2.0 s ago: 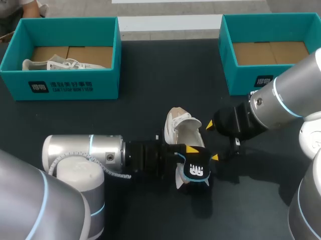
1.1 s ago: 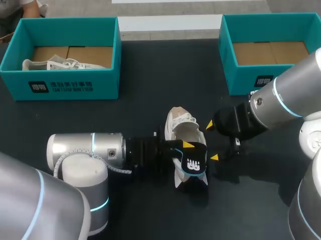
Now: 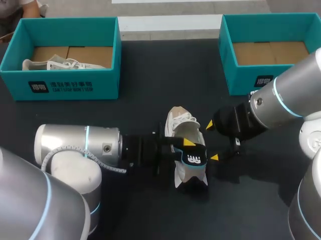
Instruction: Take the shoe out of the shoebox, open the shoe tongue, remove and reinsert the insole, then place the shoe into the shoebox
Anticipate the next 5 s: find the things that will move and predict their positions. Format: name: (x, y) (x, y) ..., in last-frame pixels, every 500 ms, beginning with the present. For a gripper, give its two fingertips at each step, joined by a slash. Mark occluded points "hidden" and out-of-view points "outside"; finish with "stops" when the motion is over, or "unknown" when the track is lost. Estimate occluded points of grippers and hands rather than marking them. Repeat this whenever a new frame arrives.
black insole with white logo: (191, 153) (190, 150) (190, 147) (191, 145) (192, 145) (191, 144) (191, 144) (191, 143) stops
robot's left gripper: (194, 147)/(194, 155) (191, 155)/(191, 157) (190, 150)/(190, 152) (192, 147)/(192, 151) (193, 152)/(193, 156) (192, 154)/(191, 155) (192, 150)/(192, 154) (195, 156)/(195, 158) (190, 150)/(190, 152) (193, 147)/(192, 156) (193, 158)/(193, 160)

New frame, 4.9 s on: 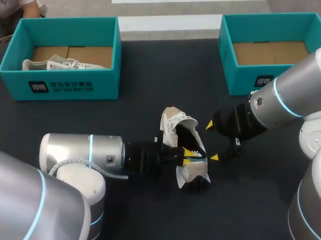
robot's left gripper: (194, 157)/(194, 160) (190, 155)/(190, 157) (193, 143)/(191, 160) (194, 140)/(193, 157) (191, 139)/(189, 154) (189, 117)/(183, 136) (196, 108)/(177, 133) (198, 107)/(176, 131) (190, 117)/(171, 129) (175, 128)/(174, 128) (174, 135)/(173, 135)
robot's right gripper: (213, 159)/(209, 133) (213, 159)/(209, 133) (213, 159)/(209, 133) (213, 159)/(209, 133) (213, 159)/(209, 133) (214, 160)/(211, 134) (235, 148)/(230, 122) (259, 129)/(251, 104) (266, 124)/(258, 98) stops

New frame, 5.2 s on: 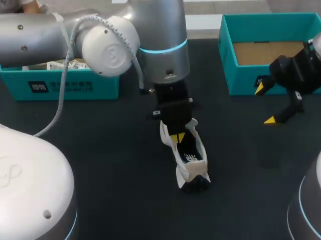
robot's left gripper: (178, 142)/(178, 142) (186, 148)/(185, 149) (190, 154)/(189, 155) (193, 160)/(193, 160) (191, 167)/(190, 167) (192, 162)/(191, 162) (184, 144)/(183, 144) (195, 142)/(176, 149) (199, 143)/(173, 150) (203, 136)/(176, 144) (198, 119)/(172, 129)

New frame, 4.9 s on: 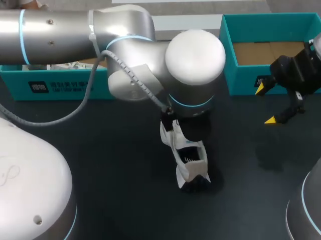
robot's left gripper: (199, 120)/(173, 130) (189, 122)/(177, 126) (189, 139)/(185, 141) (188, 138)/(182, 140) (188, 131)/(167, 145) (188, 136)/(171, 159) (189, 149)/(187, 168) (192, 155)/(201, 175) (193, 163)/(203, 185) (193, 169)/(199, 189) (195, 181)/(196, 186)

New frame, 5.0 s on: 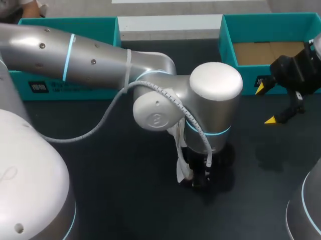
beige sneaker: (189, 145) (180, 129) (164, 93) (152, 82) (123, 65) (82, 42) (48, 30) (38, 26) (31, 17) (27, 7) (28, 5)
robot's left gripper: (195, 181)/(196, 186) (188, 169)/(188, 173) (167, 132)/(167, 136) (157, 125)/(156, 129) (109, 94)/(106, 97) (60, 69)/(58, 72) (24, 56)/(21, 59) (21, 55)/(18, 58) (13, 44)/(11, 47) (15, 33)/(13, 36) (14, 29)/(12, 31)

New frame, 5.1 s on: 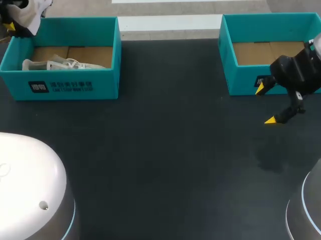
beige sneaker: (28, 4) (30, 5) (36, 7) (44, 13) (50, 20) (57, 29) (63, 38) (70, 47) (72, 49) stops
robot's left gripper: (14, 29)/(12, 31) outside outside outside (4, 16)/outside (16, 28)/(11, 27) (27, 37)/(22, 36) (35, 47)/(31, 46) (39, 51)/(34, 50) (42, 43)/(30, 42) (41, 39)/(22, 39)

